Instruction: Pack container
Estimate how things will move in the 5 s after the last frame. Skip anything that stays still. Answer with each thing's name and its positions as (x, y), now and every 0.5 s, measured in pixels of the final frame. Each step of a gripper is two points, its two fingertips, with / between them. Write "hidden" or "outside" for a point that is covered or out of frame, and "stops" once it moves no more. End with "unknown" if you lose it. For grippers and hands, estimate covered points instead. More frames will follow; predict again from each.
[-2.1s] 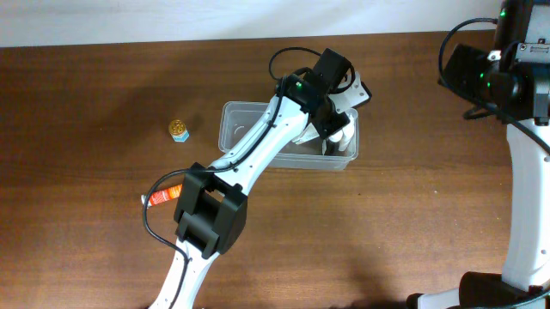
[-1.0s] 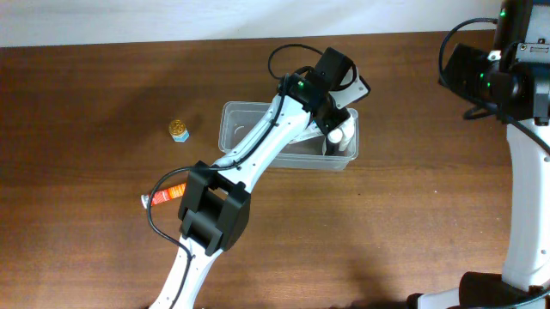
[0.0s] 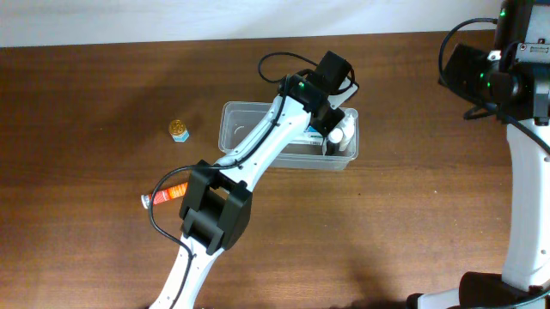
robot's left gripper: (325, 117)/(325, 117) (331, 95)/(331, 95) (247, 71)/(263, 79) (184, 92)/(206, 95) (183, 130)/(204, 134) (158, 141)/(185, 144) (175, 175)/(203, 176) (153, 168)/(189, 179) (166, 160)/(193, 185) (173, 169)/(190, 200) (175, 167)/(191, 199)

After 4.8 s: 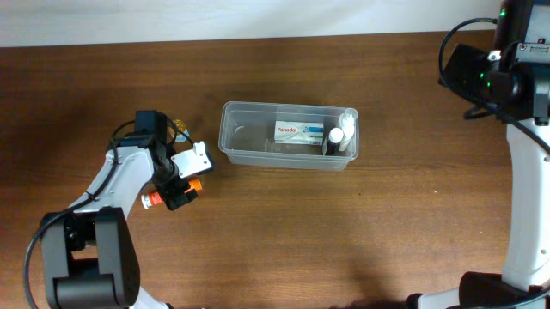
robot's left gripper: (175, 169)/(191, 201) (176, 169)/(191, 201) (180, 175)/(192, 199) (182, 176)/(192, 196) (186, 179)/(192, 189) (187, 181)/(195, 188) (174, 178)/(185, 182) (176, 175)/(199, 181) (163, 190)/(199, 199) (173, 194)/(180, 196) (173, 190)/(181, 191)

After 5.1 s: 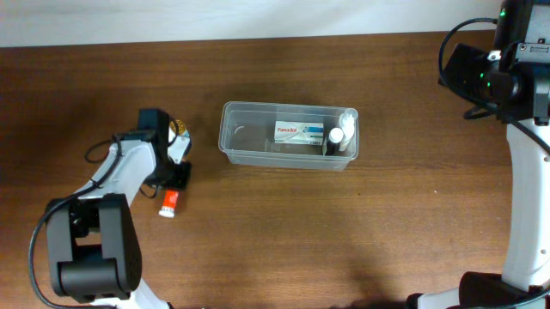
orange tube with white cap: (174, 187) (210, 152) (245, 117) hidden hidden hidden hidden (278, 156) stops
robot's left gripper: (174, 183)/(182, 184) (184, 127)/(193, 130) (247, 103)/(254, 111) (284, 99)/(287, 109) (282, 112)/(283, 122) (289, 124)/(289, 134) (289, 129)/(289, 139) (285, 147)/(286, 156) (286, 146)/(286, 155) (285, 141)/(285, 157) (290, 125)/(291, 142)

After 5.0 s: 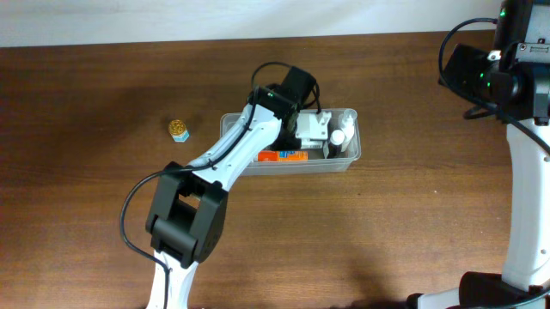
orange tube with white cap: (279, 156) (279, 167) stops
robot's left gripper: (290, 125)/(291, 142) (232, 62)/(257, 89) (140, 85)/(176, 87) (163, 118)/(193, 116) (169, 128)/(197, 126) (164, 130)/(193, 129) (177, 128)/(201, 128) (178, 131)/(196, 132) (178, 132)/(196, 132) (178, 132)/(196, 131) (181, 136)/(195, 135)

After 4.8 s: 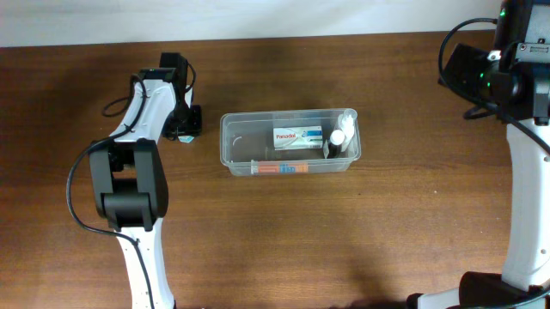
small jar with gold lid: (185, 131) (184, 133) (201, 130) (221, 124) (237, 126) (247, 138) stops
robot's left gripper: (181, 136)/(195, 135) (180, 138)/(195, 137) (174, 113)/(190, 113) (211, 117)/(226, 121) (238, 120)/(253, 126) (244, 138)/(257, 144) (248, 139)/(261, 145) (248, 140)/(261, 146) (247, 141)/(260, 146) (248, 139)/(261, 144) (248, 134)/(262, 138)

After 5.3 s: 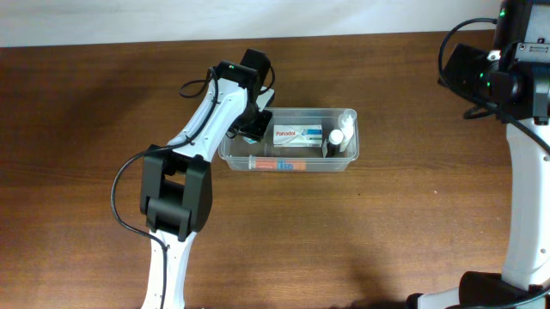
robot's left gripper: (246, 133)/(260, 138) (243, 129)/(258, 132) (243, 129)/(257, 133) (248, 141)/(258, 150) (260, 137)/(264, 150) (252, 136)/(256, 149) (253, 136)/(255, 150) (252, 136)/(256, 153) (250, 135)/(255, 156) (252, 123)/(258, 144) (241, 84)/(262, 118)

